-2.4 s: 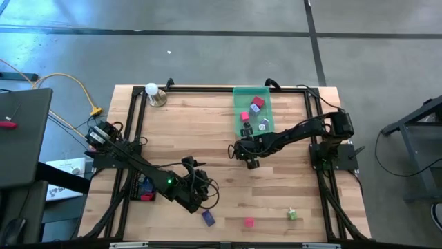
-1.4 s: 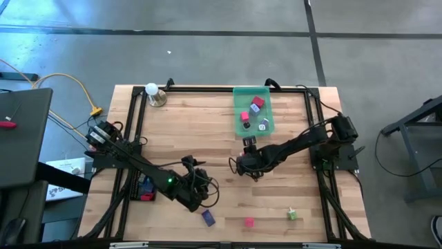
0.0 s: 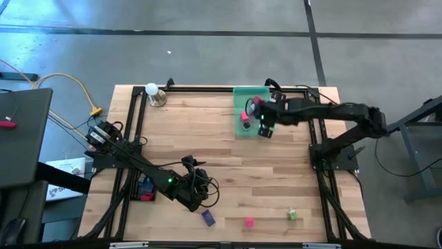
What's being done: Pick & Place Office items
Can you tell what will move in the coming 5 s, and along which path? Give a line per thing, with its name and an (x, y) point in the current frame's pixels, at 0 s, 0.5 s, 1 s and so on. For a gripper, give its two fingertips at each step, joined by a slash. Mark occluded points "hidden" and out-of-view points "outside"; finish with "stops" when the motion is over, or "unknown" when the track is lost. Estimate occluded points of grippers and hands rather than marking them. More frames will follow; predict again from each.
robot's left gripper: (206, 162)/(213, 178) (206, 162)/(212, 178) (206, 162)/(212, 178) (206, 162)/(212, 178) (206, 163)/(212, 178) (206, 164)/(211, 179) (206, 163)/(211, 179) (206, 163)/(211, 179) (206, 163)/(211, 179) (205, 166)/(209, 182) (201, 178)/(203, 195)
robot's right gripper: (262, 116)/(264, 111) (255, 113)/(257, 109) (255, 116)/(257, 112) (252, 115)/(254, 111) (251, 117)/(253, 113) (251, 117)/(254, 112) (249, 119)/(252, 114) (249, 120)/(253, 112) (250, 113)/(254, 101) (252, 125)/(257, 112) (248, 160)/(252, 145)

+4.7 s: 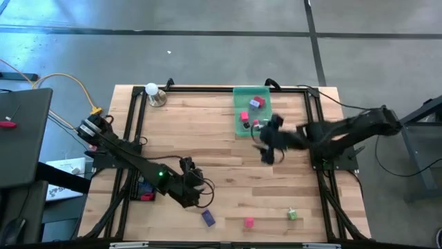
robot's left gripper: (203, 171)/(206, 188) (202, 178)/(203, 195) (201, 179)/(203, 195) (211, 181)/(212, 198) (201, 194)/(200, 211) (177, 183)/(180, 200) (183, 178)/(188, 193) (187, 184)/(192, 199) stops
robot's right gripper: (252, 144)/(256, 130) (250, 166)/(252, 152) (251, 172)/(253, 157) (256, 183)/(256, 167) stops

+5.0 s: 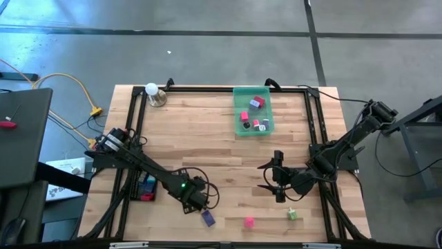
robot's left gripper: (187, 182)/(191, 197) (187, 182)/(191, 197) (187, 186)/(190, 196) (187, 187)/(189, 192) (167, 176)/(170, 181) (152, 177)/(156, 182) (144, 181)/(148, 185) (141, 182)/(146, 186) (139, 179)/(148, 186) (139, 181)/(149, 188) (173, 169)/(180, 178)
robot's right gripper: (258, 185)/(257, 169) (258, 185)/(257, 169) (258, 185)/(257, 169) (258, 185)/(257, 169) (258, 185)/(257, 170) (258, 186)/(257, 171) (258, 186)/(257, 170) (257, 187)/(256, 171) (257, 187)/(256, 171) (256, 187)/(256, 172) (266, 207)/(262, 193)

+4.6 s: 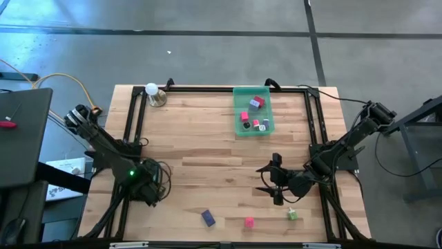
robot's left gripper: (141, 180)/(152, 187) (179, 167)/(186, 176) (193, 163)/(199, 174) (200, 170)/(204, 182) (203, 171)/(207, 183) (203, 171)/(207, 183) (203, 171)/(207, 183) (203, 171)/(207, 183) (203, 172)/(207, 183) (203, 172)/(208, 184) (208, 170)/(212, 182)
robot's right gripper: (256, 187)/(256, 172) (270, 212)/(267, 199) (289, 222)/(296, 216) (295, 210)/(307, 207) (290, 213)/(302, 209) (289, 215)/(300, 211) (294, 214)/(300, 211) (283, 202)/(286, 198) (263, 171)/(265, 166) (250, 127)/(252, 122) (250, 117)/(253, 114)

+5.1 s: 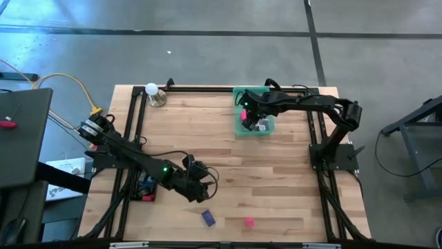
robot's left gripper: (208, 170)/(213, 182) (209, 168)/(214, 179) (211, 168)/(215, 179) (212, 174)/(214, 187) (210, 189)/(208, 203) (211, 202)/(206, 215) (213, 210)/(207, 222) (212, 211)/(205, 222) (218, 214)/(213, 226) (228, 217)/(225, 231) (228, 219)/(224, 232)
robot's right gripper: (251, 116)/(254, 113) (249, 120)/(253, 116) (244, 122)/(254, 111) (243, 122)/(255, 110) (249, 148)/(260, 133) (253, 156)/(265, 141) (252, 160)/(264, 145) (253, 168)/(264, 152) stops

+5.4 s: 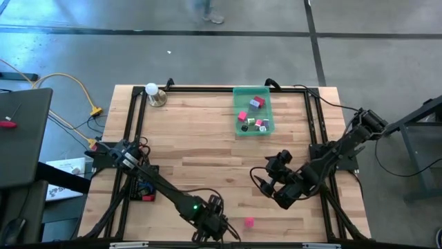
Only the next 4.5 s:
robot's left gripper: (218, 216)/(213, 229) (215, 213)/(207, 224) (212, 210)/(205, 220) (211, 213)/(206, 219) (209, 210)/(207, 216) (197, 199)/(197, 206) (172, 184)/(175, 190) (154, 176)/(158, 182) (137, 178)/(144, 181) (139, 179)/(145, 182)

